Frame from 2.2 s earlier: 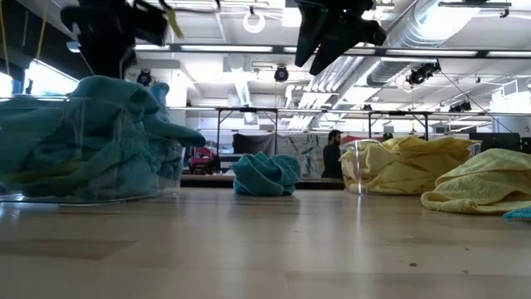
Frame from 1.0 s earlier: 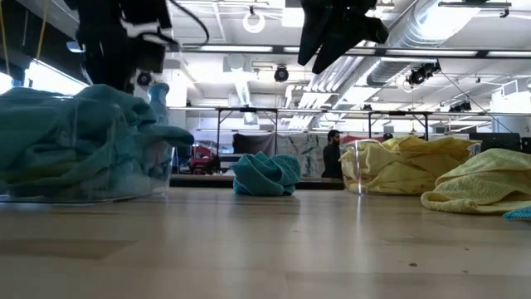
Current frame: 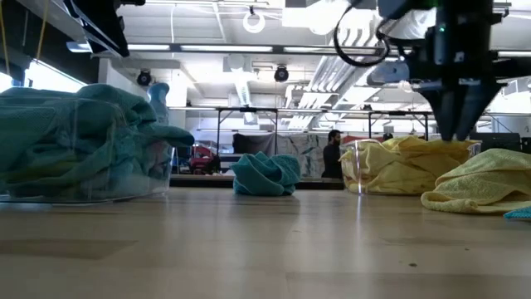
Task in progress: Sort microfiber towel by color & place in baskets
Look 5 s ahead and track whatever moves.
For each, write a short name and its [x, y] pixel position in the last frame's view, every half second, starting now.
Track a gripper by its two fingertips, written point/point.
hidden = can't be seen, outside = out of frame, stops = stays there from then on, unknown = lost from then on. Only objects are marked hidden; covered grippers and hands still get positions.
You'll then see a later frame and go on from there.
yellow microfiber towel: [488, 183] [475, 182] [463, 181] [411, 118] [397, 93] [403, 132] [398, 158] [398, 152] stops
robot's left gripper: [124, 44]/[123, 38] [127, 44]/[126, 38] [128, 44]/[127, 38] [129, 45]/[128, 39] [134, 46]/[131, 42] [137, 46]/[135, 42] [137, 46]/[136, 42] [136, 46]/[135, 42] [137, 46]/[136, 42] [126, 36]/[125, 30] [96, 13]/[92, 5]
robot's right gripper: [448, 142]/[460, 141] [465, 197]/[495, 195] [469, 200]/[472, 200] [394, 94]/[395, 94] [398, 69]/[399, 69] [384, 140]/[384, 140] [394, 182]/[396, 182] [389, 153]/[401, 155] [405, 118]/[416, 123] [401, 106]/[401, 106] [399, 69]/[399, 69]

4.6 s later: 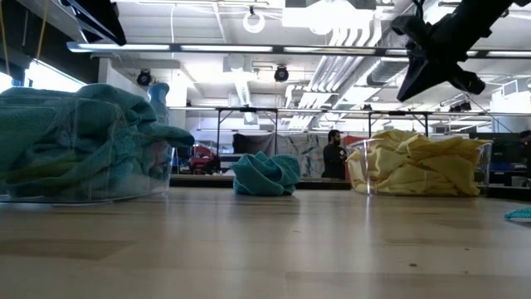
teal microfiber towel: [521, 213] [521, 213] [521, 213] [518, 210] [473, 180] [358, 110] [301, 71] [282, 55] [212, 58] [103, 65] [95, 88]
robot's left gripper: [122, 32]/[121, 26] [88, 11]/[82, 2] [60, 16]/[51, 7] [63, 17]/[54, 8] outside [218, 10]/outside outside [286, 3]/outside [228, 8]/[228, 8] [122, 40]/[122, 40] [96, 76]/[96, 76]
robot's right gripper: [399, 101]/[399, 101] [412, 64]/[412, 64] outside outside [470, 157]/[471, 157] [333, 35]/[333, 35] outside outside outside/[294, 9] [302, 25]/[306, 35] [303, 27]/[306, 37]

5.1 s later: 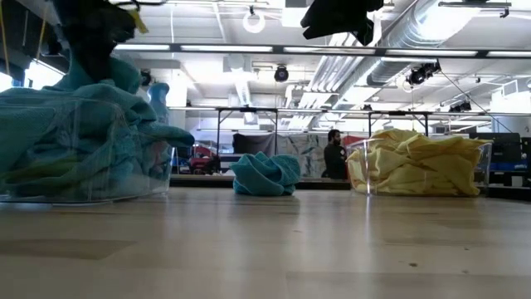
teal microfiber towel: [93, 93] [93, 111] [93, 125] [90, 115] [90, 113] [90, 113] [90, 113] [90, 113] [90, 113] [90, 113] hidden
robot's left gripper: [101, 82]/[101, 82] [120, 133]/[120, 133] [116, 159]/[121, 159] [124, 129]/[134, 127] [117, 95]/[127, 90] [95, 57]/[104, 47] [36, 16]/outside outside outside outside outside
robot's right gripper: [303, 27]/[306, 37] [304, 30]/[308, 39] [308, 35]/[312, 45] [309, 35]/[312, 45] [308, 36]/[312, 45] [308, 37]/[312, 46] [311, 28]/[316, 39] [328, 26]/[334, 37] [333, 35]/[339, 48] [338, 0]/[344, 17] [334, 2]/[341, 19]

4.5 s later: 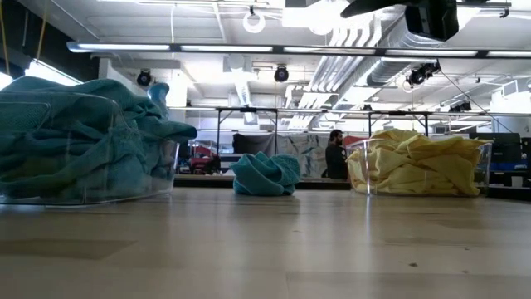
yellow microfiber towel: hidden hidden hidden [130, 61] [191, 35] [242, 45] [324, 64] [411, 84] [434, 121] [436, 137] [434, 148]
robot's left gripper: outside outside outside outside outside outside [202, 27]/[204, 20] [188, 53]/[188, 49] [179, 55]/[179, 52] stops
robot's right gripper: [338, 0]/[344, 17] [334, 2]/[341, 19] outside outside outside/[213, 17] [232, 33]/[233, 35] [319, 61]/[320, 62] [407, 79]/[408, 79] [441, 125]/[443, 125] [444, 165]/[446, 164] [448, 180]/[453, 179]

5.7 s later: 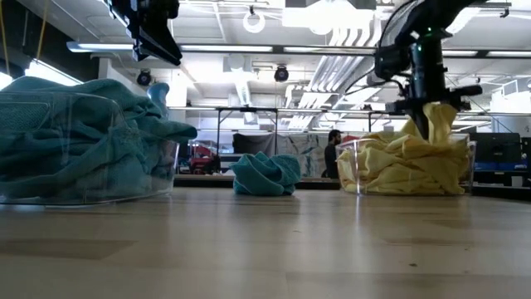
yellow microfiber towel: [430, 132] [428, 130] [426, 132] [425, 125] [424, 116] [422, 114] [420, 116] [422, 120] [437, 125] [451, 129] [441, 139]
robot's right gripper: [426, 139]/[444, 136] [425, 136]/[442, 133] [420, 146]/[438, 143] [419, 116]/[437, 116] [428, 115]/[446, 112] [417, 115]/[435, 115] [415, 114]/[442, 113] [410, 105]/[438, 106] [444, 108]/[477, 106] [440, 115]/[472, 110] [398, 144]/[425, 145]

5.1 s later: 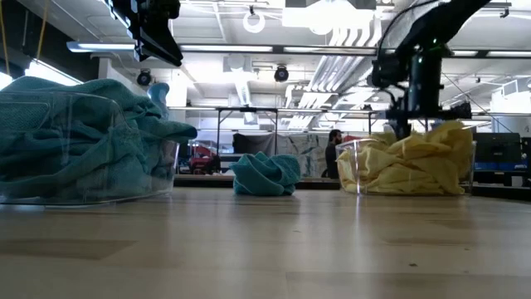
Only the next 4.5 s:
robot's left gripper: [178, 56]/[180, 52] [178, 57]/[180, 52] [178, 56]/[180, 52] [183, 56]/[184, 51] [186, 67]/[187, 62] stops
robot's right gripper: [403, 154]/[431, 154] [409, 174]/[437, 171] [397, 134]/[424, 136] [386, 137]/[413, 138] [392, 174]/[418, 169] [390, 135]/[417, 136] [413, 130]/[444, 131] [416, 163]/[446, 157] [418, 167]/[448, 160] [402, 125]/[431, 127]

